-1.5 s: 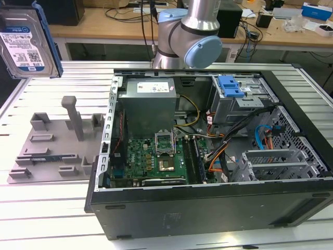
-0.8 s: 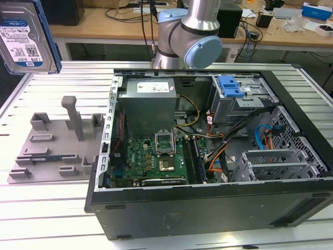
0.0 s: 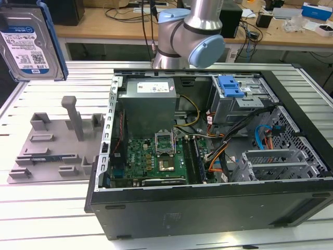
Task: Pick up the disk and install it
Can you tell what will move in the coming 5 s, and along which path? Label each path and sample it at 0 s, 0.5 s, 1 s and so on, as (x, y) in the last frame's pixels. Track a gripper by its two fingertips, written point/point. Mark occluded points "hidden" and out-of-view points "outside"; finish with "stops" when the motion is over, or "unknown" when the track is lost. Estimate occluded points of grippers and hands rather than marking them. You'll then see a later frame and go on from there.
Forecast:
hard disk in blue caddy: (28, 44) (36, 47) (45, 51) (54, 55) (69, 58) (83, 62) (97, 66) (112, 70) (127, 74) (142, 78) (157, 82)
gripper: (2, 20)/outside (11, 24)/(4, 31) (20, 27)/(14, 34) (32, 31)/(27, 38) (46, 33)/(42, 41) (64, 37)/(60, 45) (79, 41)/(76, 49) (92, 45)/(90, 53) (105, 49)/(104, 57) (122, 53)/(121, 62) (136, 57)/(137, 66)

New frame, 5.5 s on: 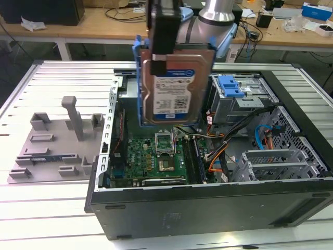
hard disk in blue caddy: (173, 86) (198, 91) (214, 93) (217, 94) (220, 94) (223, 95) (225, 95) (226, 98) (227, 101) (231, 102) (243, 103)
gripper: (156, 61)/(157, 71) (184, 66)/(187, 77) (200, 69)/(205, 80) (206, 70)/(211, 81) (206, 70)/(211, 81) (206, 70)/(211, 81) (206, 70)/(211, 81) (206, 70)/(211, 81) (208, 75)/(212, 86) (212, 77)/(217, 89) (223, 78)/(229, 90)

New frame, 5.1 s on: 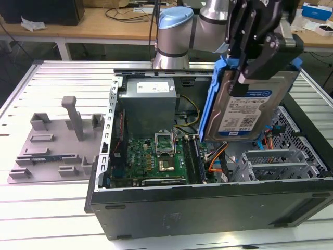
hard disk in blue caddy: (246, 104) (254, 105) (264, 106) (273, 107) (283, 109) (289, 110) (294, 111) (299, 113) (303, 114) stops
gripper: (226, 79)/(231, 91) (236, 80)/(242, 92) (246, 81)/(253, 94) (259, 83)/(267, 96) (270, 84)/(278, 97) (278, 87)/(287, 99) (286, 88)/(296, 100) (291, 88)/(300, 101) stops

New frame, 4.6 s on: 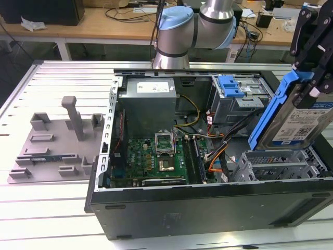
hard disk in blue caddy: (303, 114) (303, 114) (303, 116) (303, 117) (303, 118) (303, 120) (303, 121) (303, 123) (302, 124) (302, 125) (300, 128)
gripper: (291, 90)/(301, 103) (291, 91)/(301, 103) (291, 92)/(300, 104) (291, 93)/(301, 106) (291, 95)/(301, 108) (291, 96)/(301, 109) (291, 98)/(300, 111) (290, 99)/(300, 113) (290, 101)/(299, 114) (290, 103)/(299, 116) (288, 107)/(297, 120)

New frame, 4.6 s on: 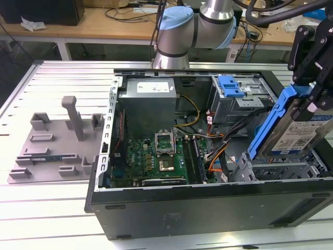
hard disk in blue caddy: (302, 126) (300, 129) (298, 132) (297, 135) (294, 139) (286, 150) (268, 170) (267, 172) stops
gripper: (290, 103)/(299, 116) (288, 107)/(297, 121) (286, 111)/(295, 124) (284, 115)/(292, 128) (282, 119)/(290, 132) (279, 125)/(286, 138) (278, 126)/(286, 140) stops

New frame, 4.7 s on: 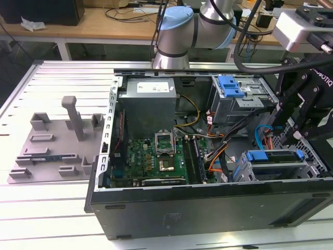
gripper: (277, 125)/(287, 142) (275, 122)/(285, 138) (276, 119)/(286, 134) (276, 120)/(286, 134) (270, 114)/(279, 127) (264, 107)/(271, 119) (259, 103)/(266, 112) (263, 104)/(271, 113) (276, 107)/(286, 115) (283, 109)/(293, 116) (284, 113)/(295, 120)

